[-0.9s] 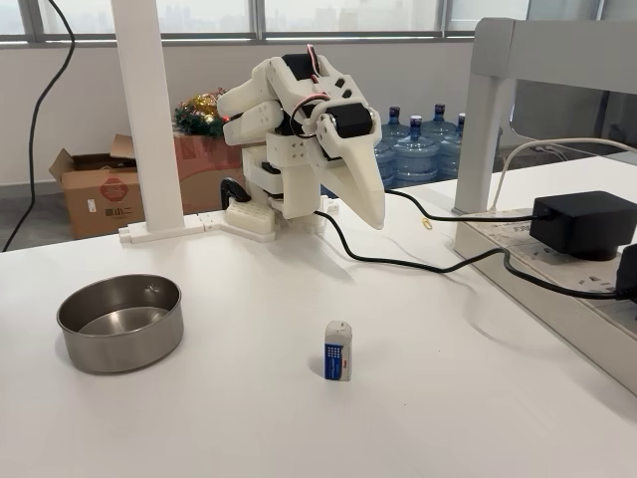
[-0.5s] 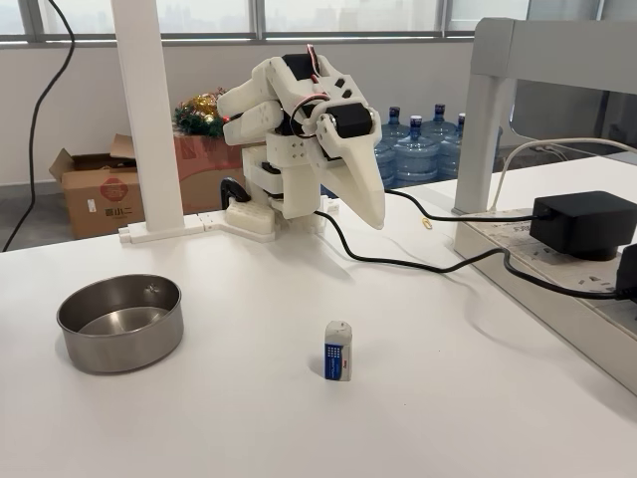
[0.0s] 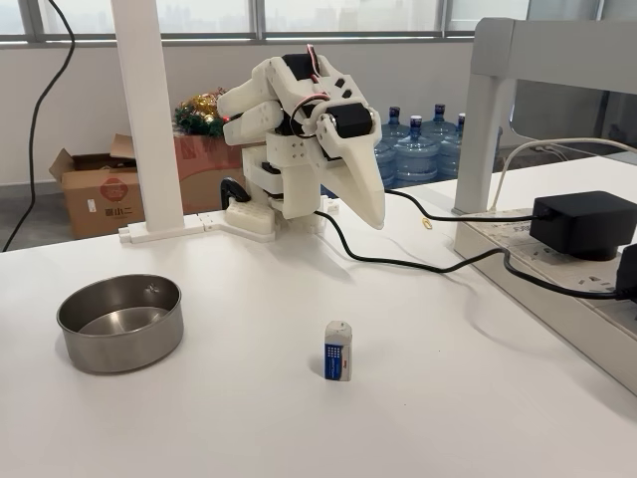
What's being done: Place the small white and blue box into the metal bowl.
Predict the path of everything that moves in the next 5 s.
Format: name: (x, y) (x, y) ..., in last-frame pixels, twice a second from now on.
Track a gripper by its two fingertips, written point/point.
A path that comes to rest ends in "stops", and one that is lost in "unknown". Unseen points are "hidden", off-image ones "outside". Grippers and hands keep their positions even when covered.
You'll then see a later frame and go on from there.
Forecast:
gripper: (380, 229)/(380, 229) (380, 229)/(380, 229) (380, 229)/(380, 229) (379, 234)/(379, 234) (400, 219)/(400, 218) (323, 243)/(322, 242) (318, 301)/(317, 301) (337, 316)/(295, 323) (352, 338)/(298, 348) (367, 347)/(311, 358) (369, 363)/(315, 375)

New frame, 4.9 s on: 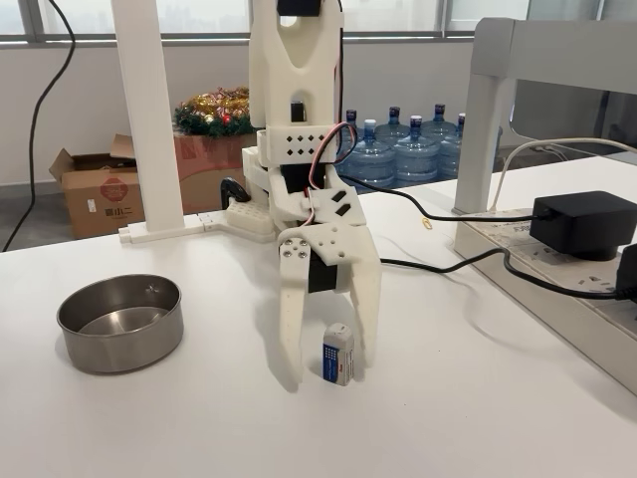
small white and blue box: (338, 355) (345, 353) (295, 330) (195, 284) (133, 266) (127, 292) (122, 317) (119, 328) stops
gripper: (369, 363)/(312, 375) (362, 363)/(342, 367) (308, 338)/(291, 340) (189, 266)/(173, 265) (122, 258)/(103, 255) (203, 210)/(160, 196) (380, 169)/(380, 167) (427, 176)/(428, 175) (391, 224)/(391, 224) (383, 230)/(384, 229) (383, 230)/(384, 229)

